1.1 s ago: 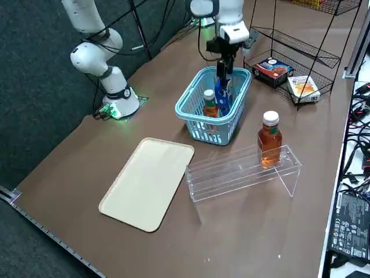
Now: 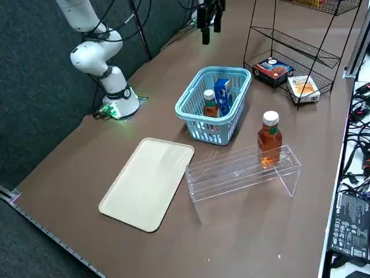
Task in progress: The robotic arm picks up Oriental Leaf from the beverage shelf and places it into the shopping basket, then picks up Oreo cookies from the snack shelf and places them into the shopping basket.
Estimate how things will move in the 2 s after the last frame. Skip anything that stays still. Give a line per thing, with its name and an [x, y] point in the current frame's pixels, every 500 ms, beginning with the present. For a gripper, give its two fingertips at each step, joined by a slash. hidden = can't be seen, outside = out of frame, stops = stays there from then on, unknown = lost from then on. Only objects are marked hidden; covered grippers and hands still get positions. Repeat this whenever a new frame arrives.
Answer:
gripper: [207, 44]/[218, 33] [196, 46]/[210, 34] stops

